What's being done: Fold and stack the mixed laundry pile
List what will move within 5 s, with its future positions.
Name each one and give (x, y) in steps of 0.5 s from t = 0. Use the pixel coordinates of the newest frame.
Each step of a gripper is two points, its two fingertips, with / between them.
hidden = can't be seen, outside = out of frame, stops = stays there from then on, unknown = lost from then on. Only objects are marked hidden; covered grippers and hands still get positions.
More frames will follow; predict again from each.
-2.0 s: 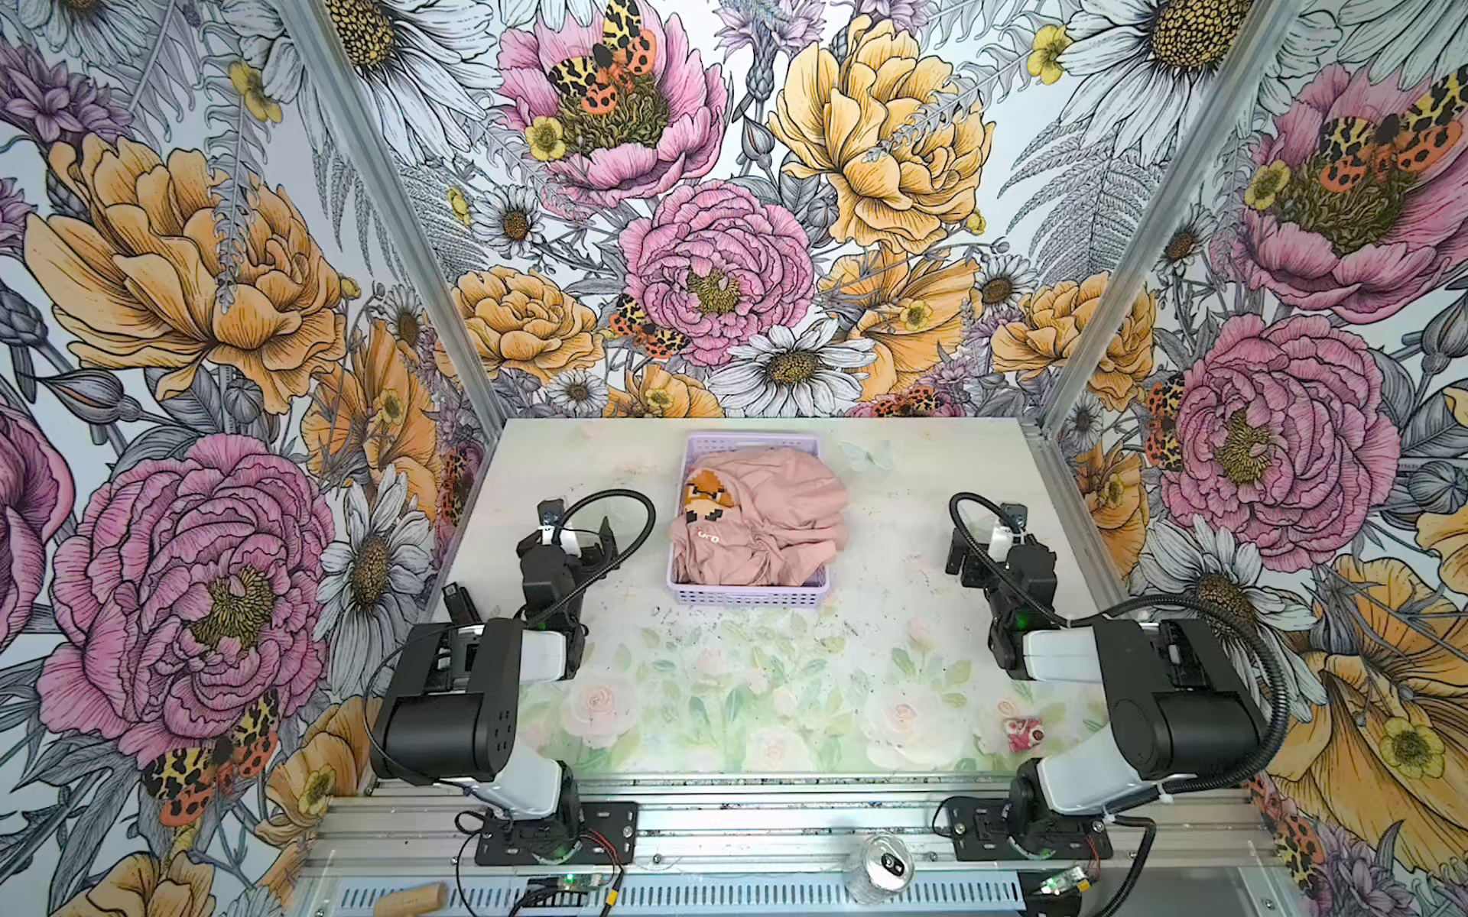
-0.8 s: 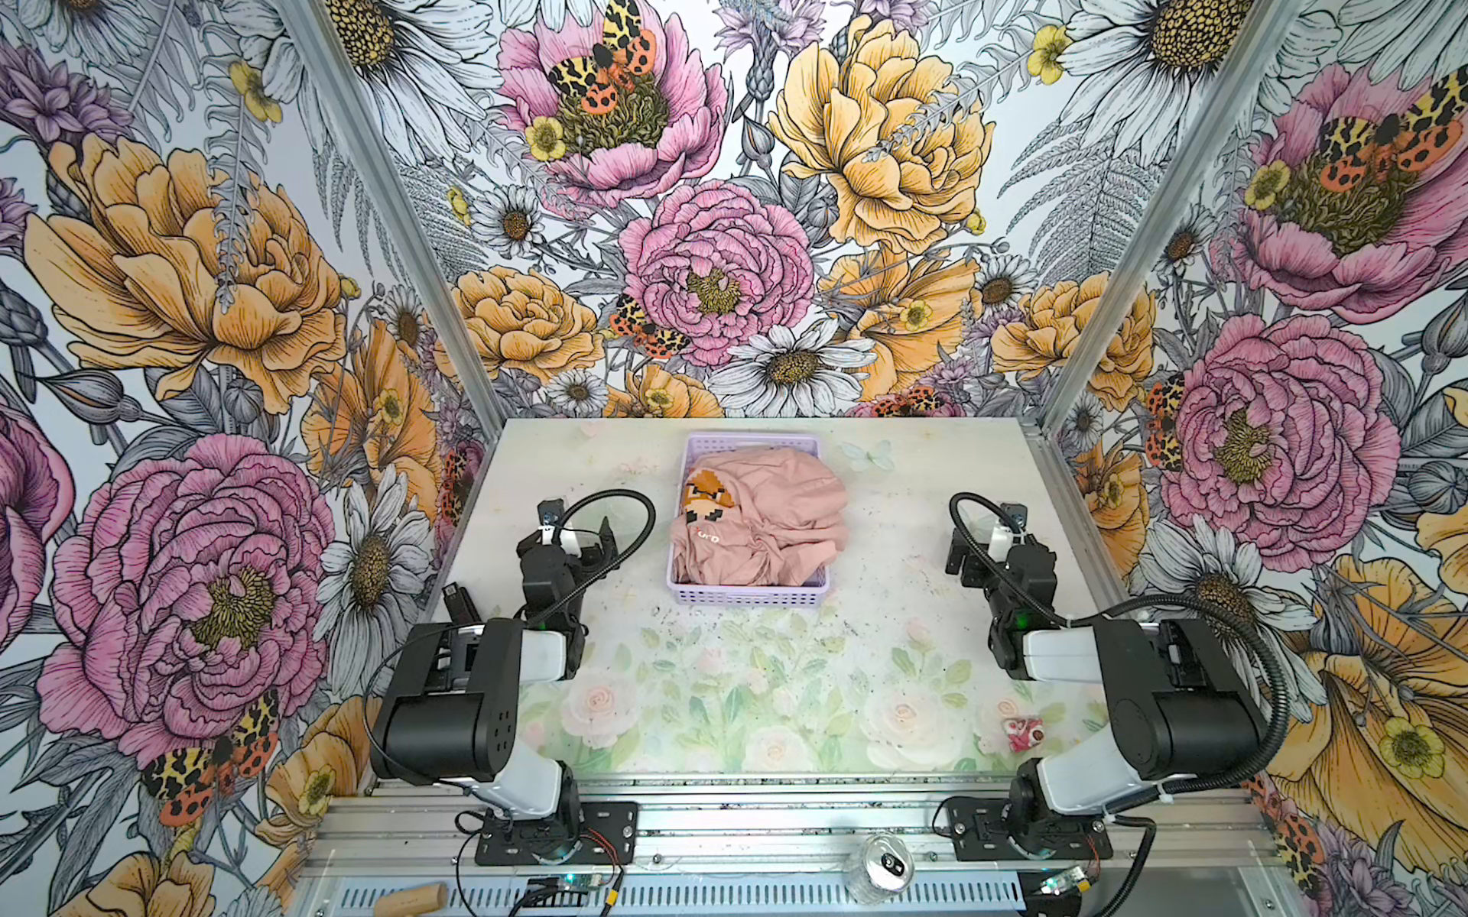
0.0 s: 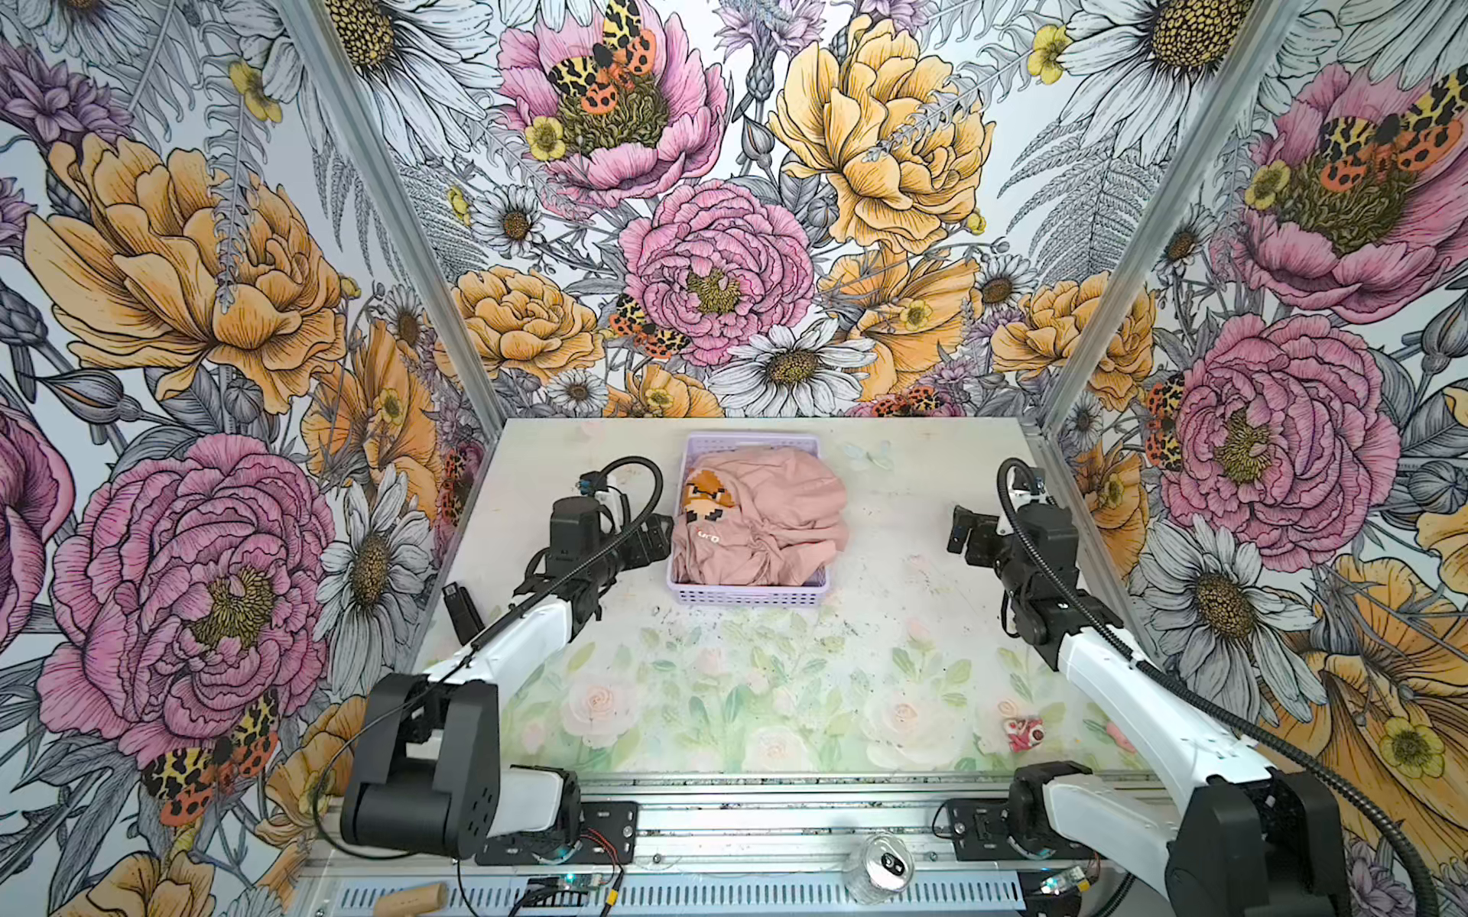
lavender plastic laundry basket: (750, 518) (771, 511) (842, 500) (842, 500) (842, 500) (846, 499) (870, 495) (964, 489) (1012, 484) stops
pink T-shirt with cartoon print: (762, 516) (782, 509) (856, 495) (856, 495) (856, 495) (859, 495) (884, 491) (977, 484) (1025, 479) stops
left gripper: (670, 520)/(674, 525) (732, 509)/(736, 514) (817, 530)/(819, 536) (717, 517)/(722, 524) (704, 537)/(709, 543) (702, 539)/(707, 546) (702, 539)/(707, 546) (708, 543)/(713, 550) (718, 534)/(720, 541) (719, 537)/(721, 544) (729, 541)/(732, 548)
right gripper: (952, 511)/(959, 507) (943, 525)/(947, 518) (906, 500)/(911, 493) (769, 487)/(771, 480) (746, 498)/(748, 491) (756, 509)/(759, 502) (781, 505)/(783, 498) (876, 485)/(881, 480) (922, 473)/(927, 468) (929, 453)/(937, 446) (989, 434)/(1016, 427)

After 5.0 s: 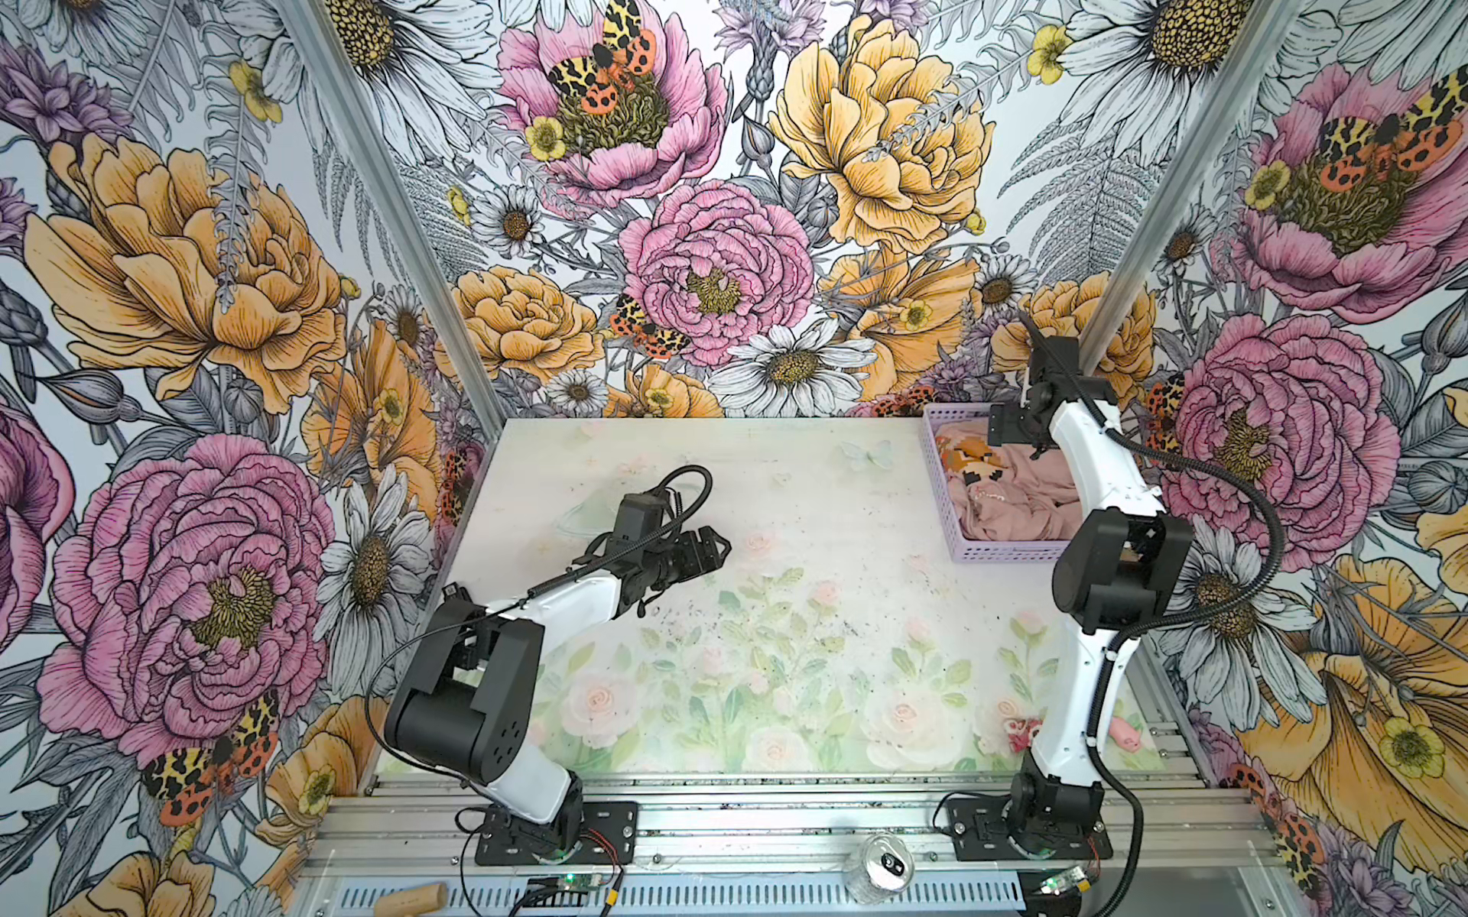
pink T-shirt with cartoon print: (1025, 479) (1025, 479) (1012, 452) (945, 410) (838, 471) (779, 540) (773, 552) (766, 552) (753, 569) (723, 599) (716, 605)
left gripper: (729, 541)/(732, 548) (729, 541)/(732, 548) (727, 536)/(729, 543) (704, 527)/(708, 534) (648, 525)/(655, 530) (659, 538)/(666, 544) (729, 589)/(736, 599) (694, 593)/(701, 599) (656, 511)/(662, 514) (667, 478)/(685, 478) (689, 520)/(707, 534)
right gripper: (989, 433)/(1016, 426) (1000, 447)/(1021, 442) (1016, 365)/(1023, 360) (999, 261)/(1004, 255) (885, 281)/(888, 274) (806, 405)/(811, 387) (817, 492)/(824, 468) (789, 496)/(795, 476) (778, 544)/(783, 535) (743, 548)/(751, 530) (749, 517)/(758, 494)

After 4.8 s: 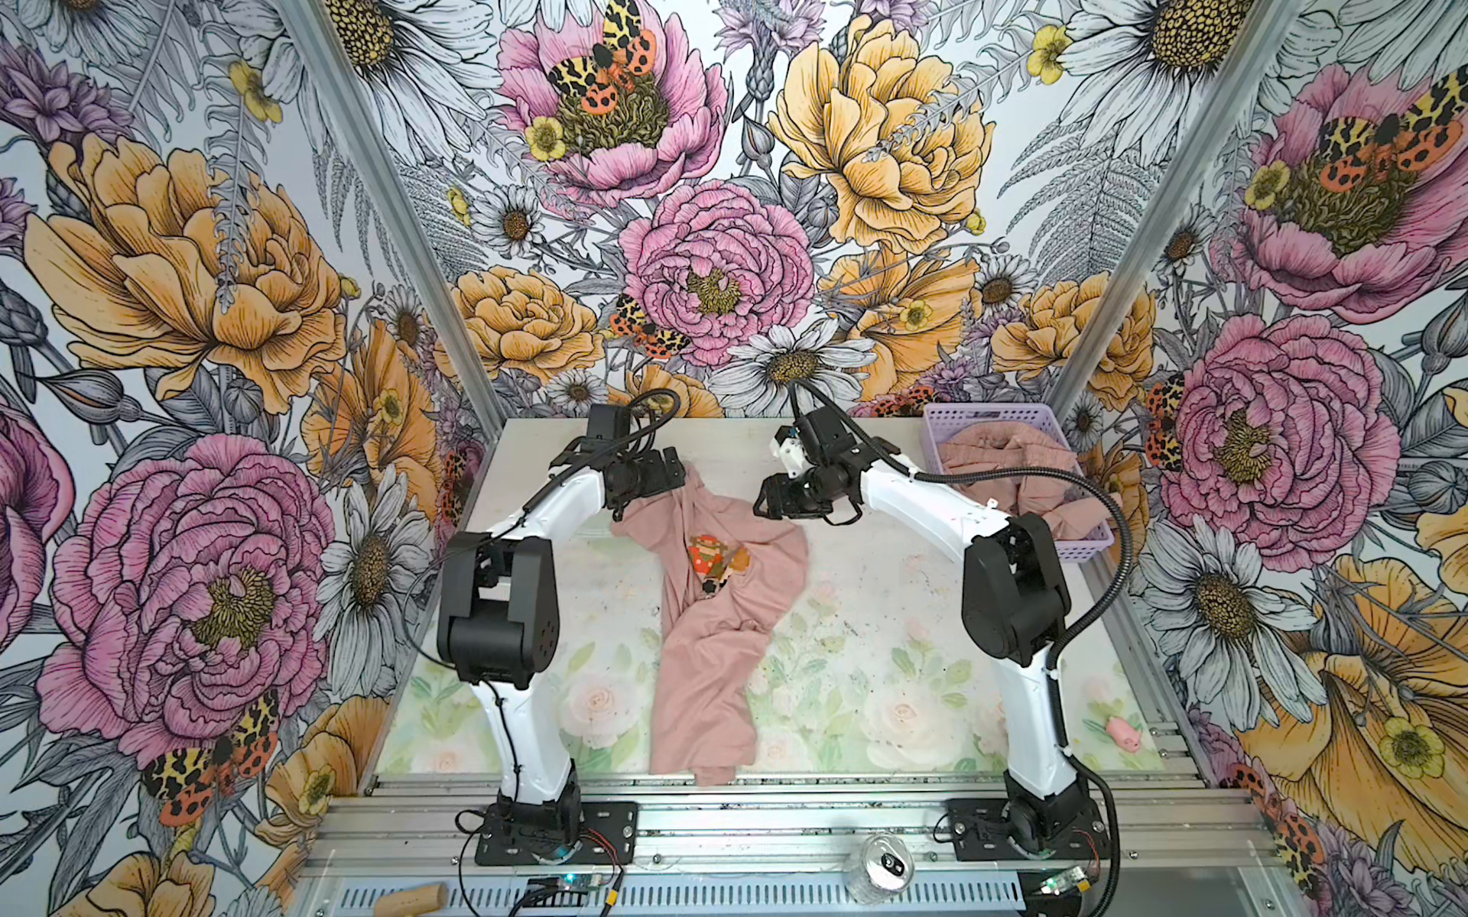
pink T-shirt with cartoon print: (716, 605) (716, 605) (716, 605) (739, 541) (762, 527) (775, 546) (770, 559) stops
left gripper: (667, 472)/(688, 477) (720, 591)/(734, 619) (700, 656)/(713, 669) (690, 546)/(697, 550) (679, 520)/(686, 523) (635, 514)/(642, 516) (645, 528)/(652, 531) (640, 537)/(656, 541) (622, 536)/(648, 542) (611, 540)/(640, 548) (606, 557)/(636, 566)
right gripper: (752, 511)/(764, 488) (743, 525)/(750, 502) (764, 523)/(768, 516) (853, 555)/(858, 548) (883, 548)/(888, 541) (952, 500)/(957, 493) (898, 508)/(907, 486) (857, 570)/(871, 543) (847, 611)/(862, 582) (851, 607)/(860, 591) (876, 565)/(880, 558)

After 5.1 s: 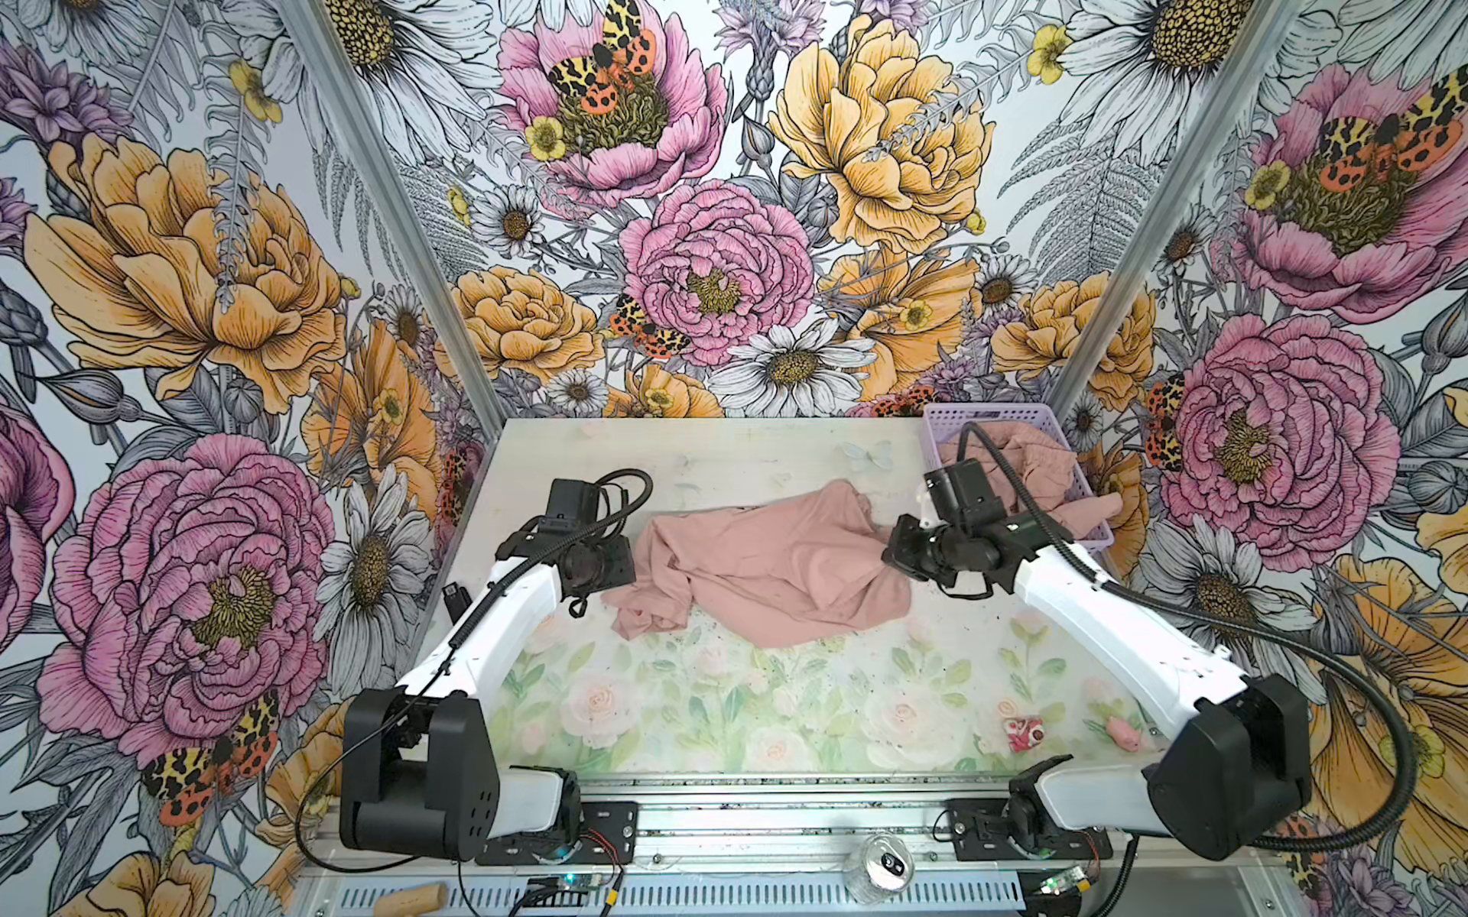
pink T-shirt with cartoon print: (768, 564) (782, 566) (782, 566) (782, 566) (782, 566) (788, 557) (815, 476) (828, 420) (783, 413) (777, 347) (799, 423)
left gripper: (606, 562)/(635, 571) (674, 575)/(688, 598) (695, 596)/(707, 621) (698, 602)/(710, 622) (699, 607)/(705, 613) (644, 524)/(650, 526) (587, 387)/(594, 389) (524, 312)/(531, 314) (537, 284)/(544, 287) (561, 281)/(568, 283) (601, 458)/(608, 460)
right gripper: (883, 552)/(888, 546) (940, 514)/(945, 507) (940, 514)/(945, 507) (943, 514)/(947, 507) (943, 514)/(947, 507) (982, 435)/(986, 428) (1094, 274)/(1100, 267) (1196, 185)/(1205, 178) (1068, 185)/(1075, 178) (1057, 202)/(1064, 195) (1013, 385)/(1020, 379)

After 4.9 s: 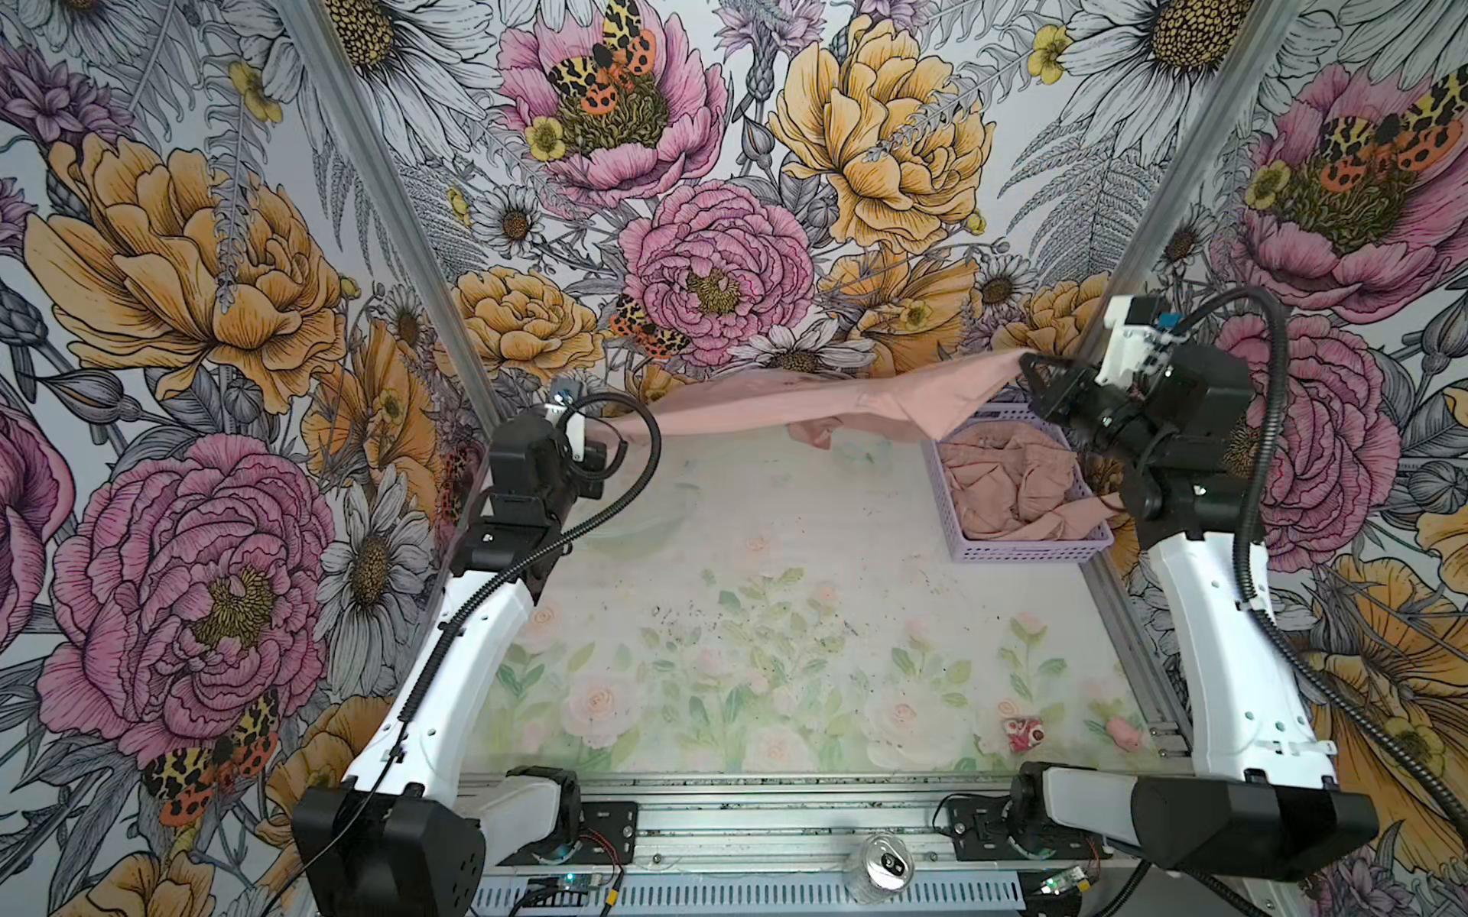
pink T-shirt with cartoon print: (803, 406) (783, 494) (775, 530) stops
left gripper: (594, 433)/(601, 436) (630, 556)/(637, 560) (635, 622)/(653, 630) (637, 615)/(658, 632) (644, 604)/(656, 617) (643, 633)/(652, 640) (638, 629)/(647, 636) (628, 601)/(647, 612) (633, 616)/(657, 632) (638, 625)/(658, 643) (642, 627)/(659, 646)
right gripper: (1018, 360)/(1025, 353) (994, 488)/(999, 482) (985, 540)/(990, 536) (985, 542)/(989, 538) (984, 543)/(989, 539) (988, 543)/(993, 539) (989, 528)/(994, 524) (975, 513)/(979, 508) stops

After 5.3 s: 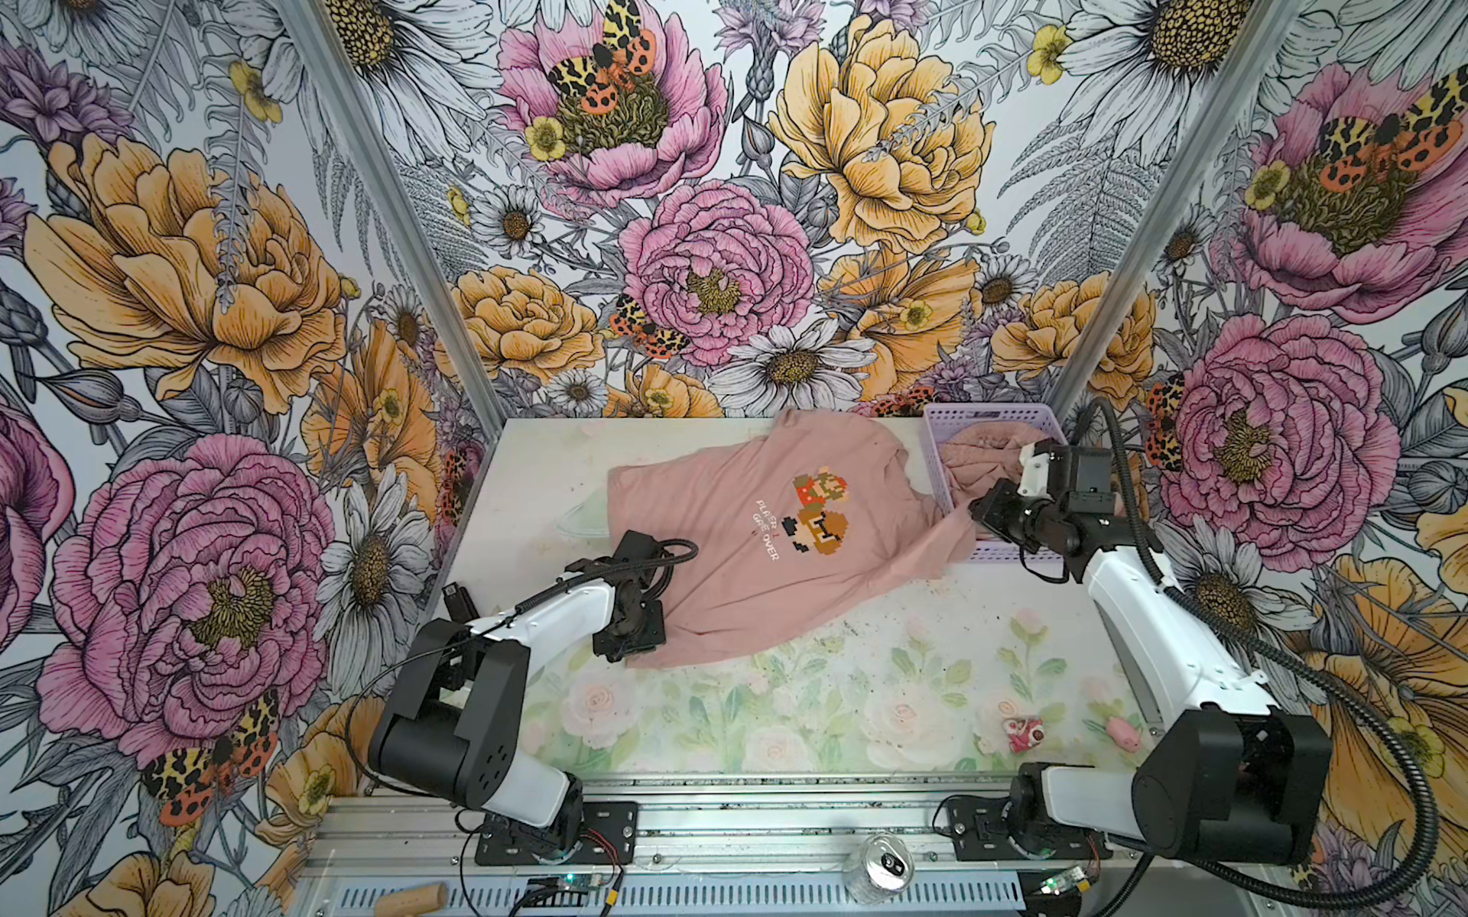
pink T-shirt with cartoon print: (773, 534) (773, 534) (774, 532) (787, 495) (820, 447) (808, 390) (784, 324) (787, 317) (778, 477) (770, 523) (766, 546)
left gripper: (645, 626)/(661, 644) (649, 633)/(656, 637) (645, 630)/(652, 634) (623, 552)/(630, 556) (552, 388)/(559, 391) (538, 268)/(545, 270) (547, 205)/(554, 207) (533, 282)/(540, 284) (574, 515)/(581, 518) (579, 592)/(586, 596) (585, 621)/(592, 626)
right gripper: (966, 509)/(970, 504) (968, 509)/(973, 504) (973, 506)/(977, 501) (1011, 452)/(1015, 445) (1140, 274)/(1148, 267) (1150, 172)/(1159, 166) (1102, 132)/(1111, 127) (1084, 197)/(1093, 192) (998, 464)/(1005, 457) (990, 561)/(997, 554) (989, 612)/(995, 605)

